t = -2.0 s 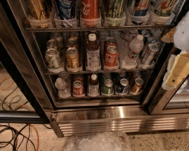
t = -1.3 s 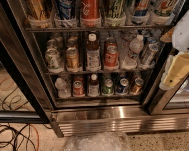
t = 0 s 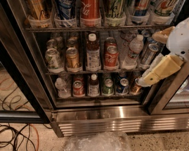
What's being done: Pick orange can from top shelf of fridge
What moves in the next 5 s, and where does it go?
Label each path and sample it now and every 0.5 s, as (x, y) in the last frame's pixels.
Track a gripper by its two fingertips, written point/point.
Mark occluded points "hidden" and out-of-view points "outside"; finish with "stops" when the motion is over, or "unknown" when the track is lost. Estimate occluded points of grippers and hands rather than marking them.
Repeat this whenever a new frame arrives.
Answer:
robot gripper: (140, 83)/(152, 36) (134, 80)/(148, 35) (126, 78)/(142, 35) (116, 75)/(136, 34) (106, 73)/(130, 34) (94, 69)/(121, 29) (91, 67)/(119, 27) (75, 58)/(111, 22) (59, 47)/(102, 17) (44, 39)/(94, 13) (33, 37)/(88, 13)

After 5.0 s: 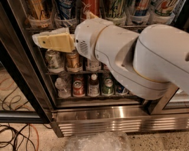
robot gripper: (33, 37)/(88, 13) (40, 33)/(94, 13) (40, 31)/(94, 13) (38, 31)/(91, 13) (36, 31)/(89, 12) (26, 36)/(81, 14) (13, 47)/(68, 23) (11, 42)/(64, 17) (19, 36)/(71, 12) (22, 33)/(69, 12) (25, 30)/(65, 12)

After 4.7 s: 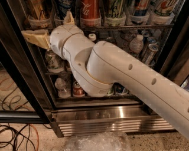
robot gripper: (22, 32)/(69, 12) (26, 29)/(63, 13) (29, 27)/(58, 14) (19, 24)/(51, 9) (18, 23)/(50, 9) (18, 22)/(49, 9) (17, 20)/(48, 7) (19, 17)/(48, 6) (21, 16)/(48, 5) (22, 13)/(47, 4) (23, 12)/(48, 3)

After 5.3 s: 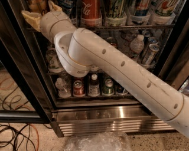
orange can: (39, 11) (38, 11) (38, 11) (38, 11) (38, 10) (37, 10) (37, 10) (37, 8) (36, 5) (35, 5) (34, 5)
robot gripper: (22, 12)/(50, 1) (20, 12)/(48, 0) (18, 12)/(48, 0) (23, 9)/(46, 0) (24, 9)/(46, 0) (23, 8)/(46, 0) (23, 8)/(45, 0) (22, 6)/(45, 0) (21, 3)/(44, 0) stops

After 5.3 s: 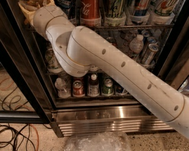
orange can: (34, 5) (33, 5) (32, 5) (32, 6) (32, 10) (34, 15) (34, 17) (38, 24) (42, 32) (48, 41) (55, 50)
robot gripper: (19, 2)/(43, 0) (18, 3)/(42, 0) (17, 4)/(40, 0) (16, 6)/(40, 0) (18, 14)/(42, 0) (21, 20)/(44, 6) (21, 24)/(45, 10) (25, 32)/(49, 16) (29, 41)/(53, 25) (36, 50)/(60, 33) (43, 58)/(66, 42)

